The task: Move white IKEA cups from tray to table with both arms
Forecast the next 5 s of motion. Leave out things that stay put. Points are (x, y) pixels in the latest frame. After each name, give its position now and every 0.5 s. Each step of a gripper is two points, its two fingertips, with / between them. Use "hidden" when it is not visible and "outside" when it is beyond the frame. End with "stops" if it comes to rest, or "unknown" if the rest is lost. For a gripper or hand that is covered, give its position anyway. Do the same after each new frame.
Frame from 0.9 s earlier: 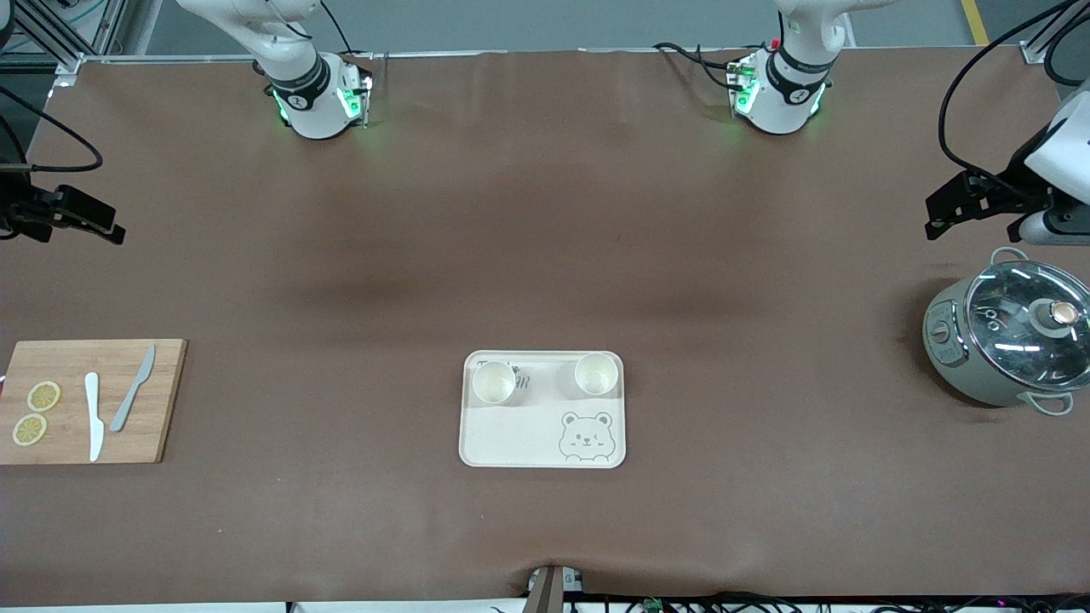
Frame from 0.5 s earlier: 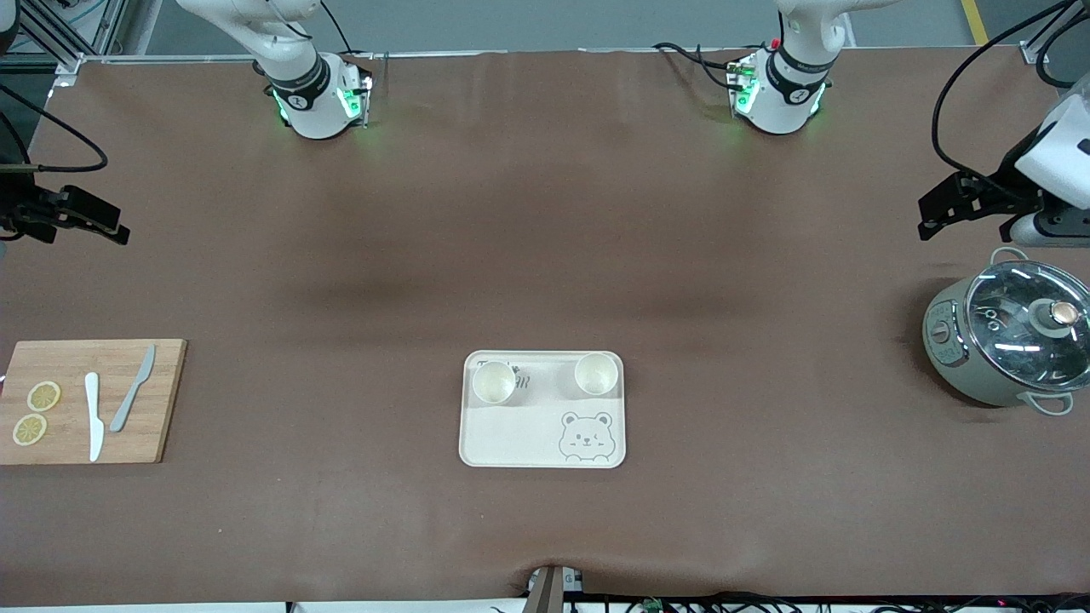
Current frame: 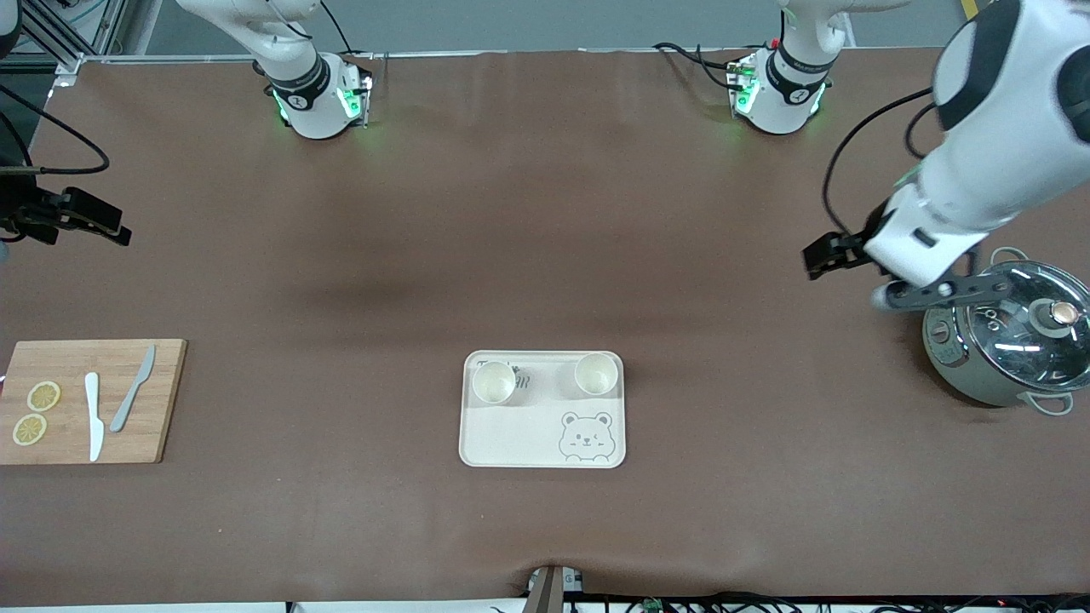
white cup: (596, 375) (596, 375) (596, 375) (596, 375) (595, 376) (607, 387) (678, 392) (772, 382) (813, 370) stops
robot's left gripper: (818, 272)/(883, 268) (706, 336)/(763, 326) (623, 379)/(674, 368) (585, 380)/(629, 372) (598, 379)/(613, 376) (604, 389)/(606, 388) (683, 400)/(685, 399) (809, 383)/(810, 383) (826, 373)/(828, 372) (814, 375)/(835, 373) (845, 362)/(899, 359)
robot's right gripper: (59, 238)/(126, 240) (59, 242)/(126, 243) (74, 255)/(139, 256) (98, 271)/(159, 272) (153, 292)/(214, 292) (203, 302)/(259, 310) (245, 327)/(298, 334) (314, 351)/(360, 362) (400, 365)/(442, 381) (438, 366)/(479, 383) (473, 371)/(495, 381)

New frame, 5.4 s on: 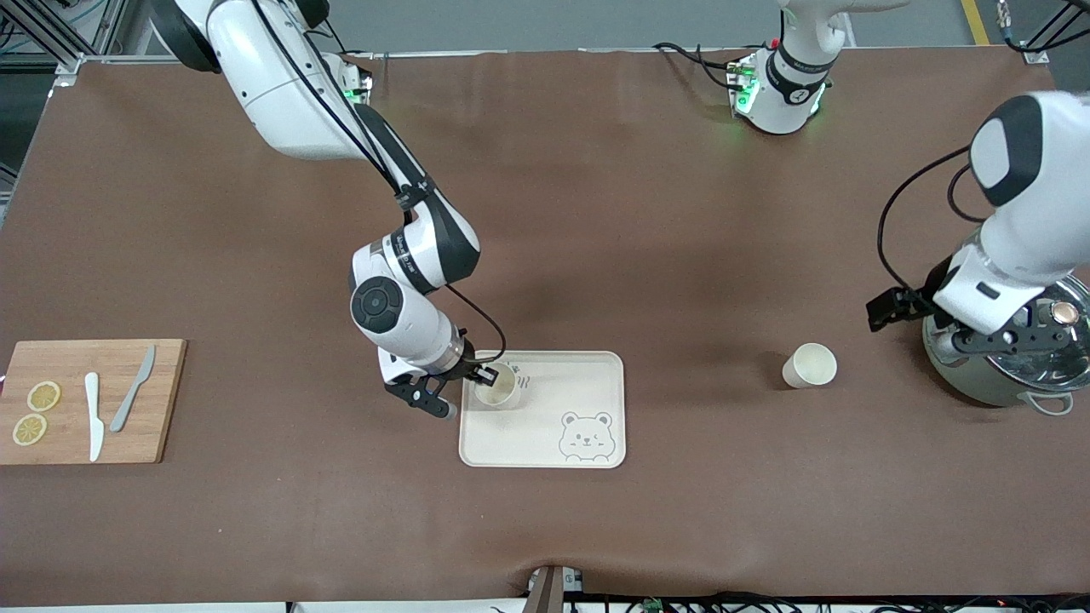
white cup: (496, 383) (462, 382) (387, 365) (325, 345) (292, 330) (259, 316) (245, 310) stops
robot's left gripper: (874, 327)/(934, 324) (890, 279)/(954, 276) (911, 246)/(980, 244) (933, 251)/(1004, 248) (933, 252)/(1003, 248) (932, 242)/(1002, 238) (936, 229)/(1007, 225) (933, 231)/(1003, 227) (932, 230)/(1002, 227) (935, 231)/(1005, 226) (940, 231)/(1011, 225)
robot's right gripper: (481, 378)/(482, 379) (455, 374)/(456, 375) (358, 362)/(359, 363) (298, 331)/(299, 331) (236, 312)/(237, 312) (220, 309)/(221, 309) (224, 310)/(226, 310) (191, 306)/(223, 306) (114, 317)/(164, 315) (52, 308)/(112, 301) (41, 258)/(104, 261)

